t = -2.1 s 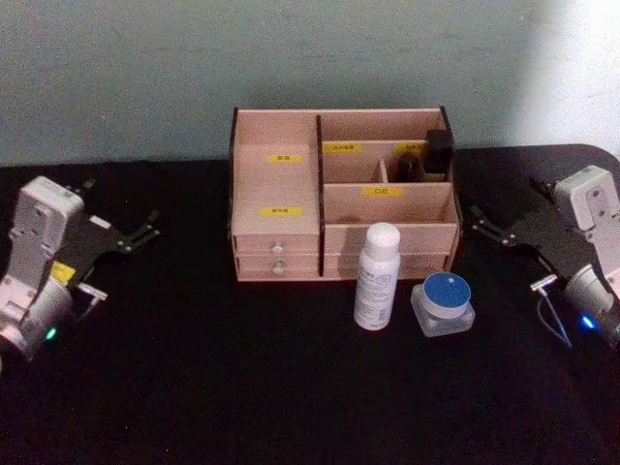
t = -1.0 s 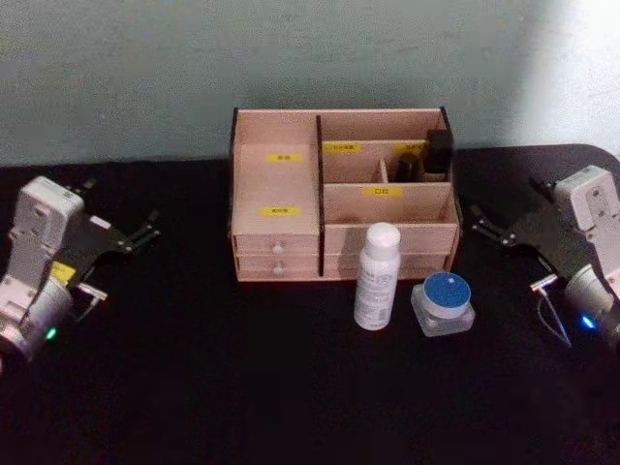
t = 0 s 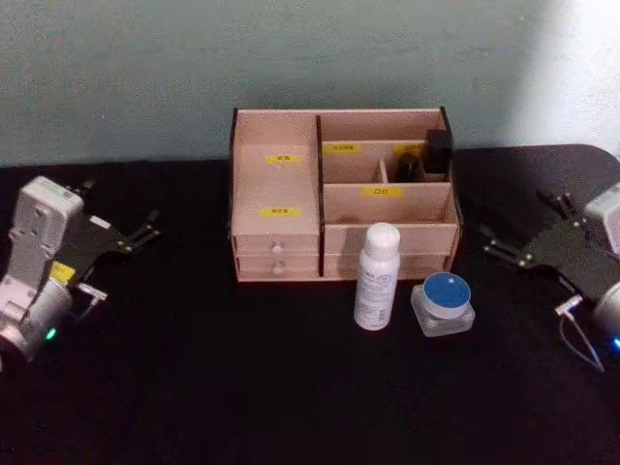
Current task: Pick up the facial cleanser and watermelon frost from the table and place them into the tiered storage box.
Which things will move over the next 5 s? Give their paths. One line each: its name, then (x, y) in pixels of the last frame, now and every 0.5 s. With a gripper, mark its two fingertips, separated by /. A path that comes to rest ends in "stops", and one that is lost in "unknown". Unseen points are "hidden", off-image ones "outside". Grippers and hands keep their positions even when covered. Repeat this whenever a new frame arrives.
white spray bottle: (378, 277) (378, 277) (378, 277) (378, 277) (378, 277) (378, 277) (378, 277) (378, 277) (378, 275) (378, 265) (378, 256)
robot's right gripper: (486, 229)/(540, 191) (442, 268)/(489, 220) (406, 287)/(446, 237) (382, 297)/(418, 249) (371, 292)/(406, 247) (364, 289)/(399, 246) (357, 284)/(392, 241) (357, 283)/(392, 241) (361, 277)/(387, 245) (363, 273)/(384, 248) (366, 269)/(386, 243)

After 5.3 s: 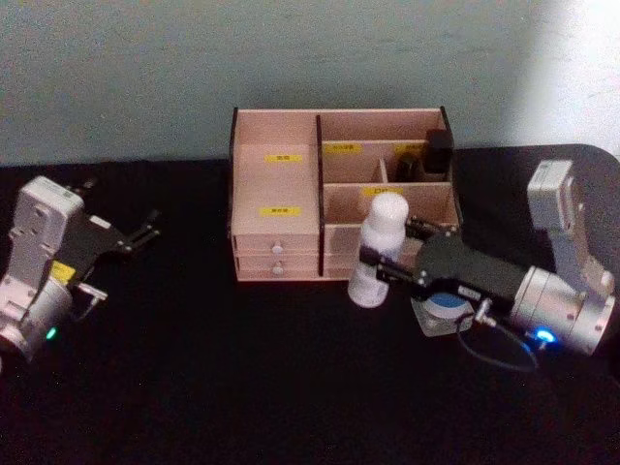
white spray bottle: (378, 250) (377, 208) (375, 165) (374, 123) (369, 119) (364, 122) (362, 136) (363, 149) (365, 154) stops
robot's right gripper: (365, 246)/(386, 218) (362, 168)/(386, 142) (364, 130)/(390, 107) (359, 117)/(386, 96) (355, 112)/(382, 92) (348, 116)/(374, 96) (347, 129)/(372, 110) (348, 145)/(373, 125) (353, 150)/(378, 132) (354, 149)/(379, 131) (346, 155)/(387, 125)

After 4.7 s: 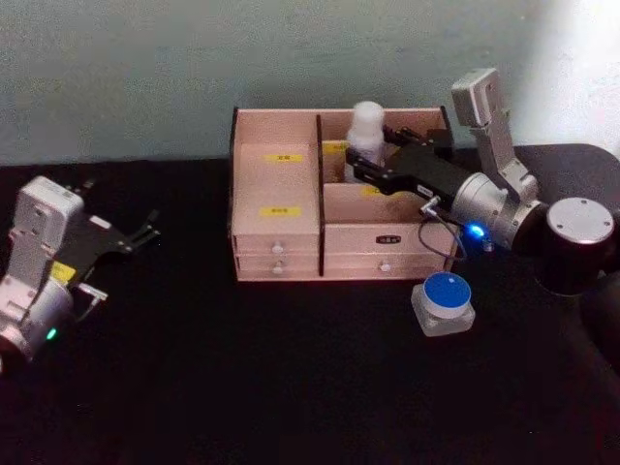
robot's right gripper: (351, 151)/(381, 129) (346, 156)/(388, 125) (351, 154)/(393, 120) (391, 174)/(433, 133) (424, 236)/(462, 191) (441, 295)/(476, 250) (444, 305)/(480, 264) (442, 298)/(479, 261) (439, 302)/(475, 264) (439, 310)/(474, 272) (438, 312)/(473, 274)

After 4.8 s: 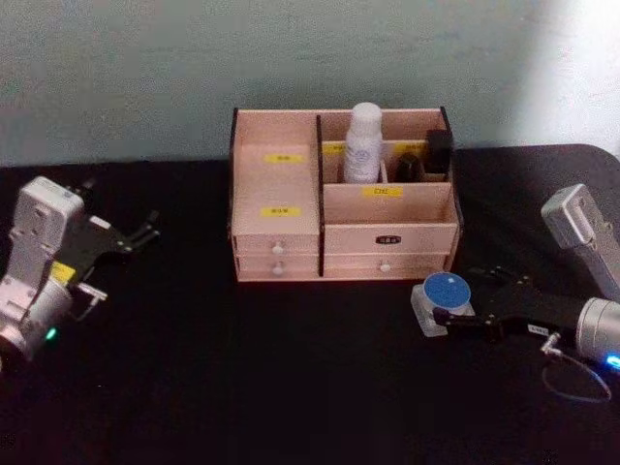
clear jar with blue lid: (443, 305) (443, 305) (443, 305) (443, 305) (443, 305) (442, 304) (441, 304) (437, 301) (409, 279) (369, 249) (335, 218)
robot's right gripper: (438, 312)/(473, 273) (437, 314)/(472, 276) (436, 314)/(472, 276) (437, 314)/(472, 276) (439, 311)/(468, 278) (441, 307)/(465, 281) (441, 308)/(465, 281) (438, 306)/(461, 278) (409, 285)/(430, 255) (368, 258)/(388, 226) (336, 221)/(356, 189)

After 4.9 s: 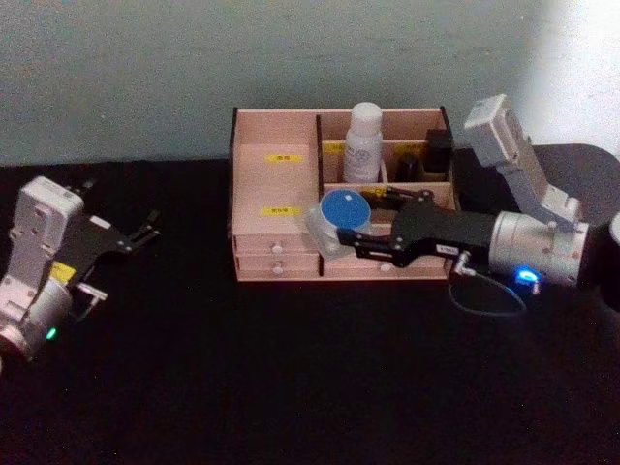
clear jar with blue lid: (338, 224) (321, 196) (301, 185) (284, 178) (282, 184) (280, 188) stops
robot's right gripper: (341, 228)/(361, 196) (321, 202)/(342, 170) (302, 190)/(323, 160) (285, 182)/(305, 153) (277, 189)/(297, 161) (276, 191)/(296, 164) (276, 191)/(296, 165) (276, 192)/(297, 166) (273, 199)/(303, 161) (274, 192)/(304, 153) (277, 173)/(309, 134)

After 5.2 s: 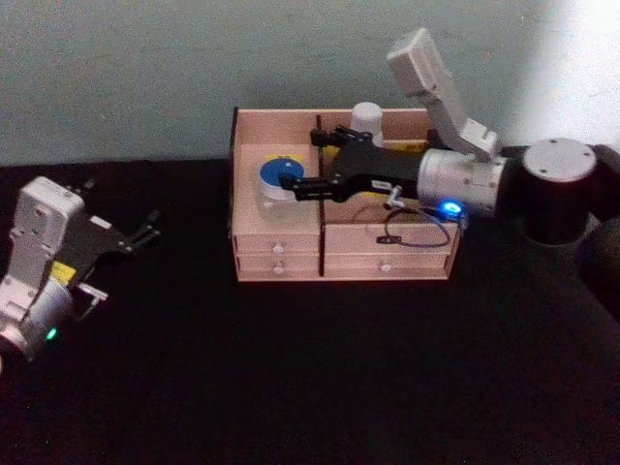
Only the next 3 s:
robot's right gripper: (284, 177)/(315, 135) (354, 228)/(380, 179) (462, 208)/(507, 169) (518, 190)/(578, 166) (510, 206)/(569, 184) stops

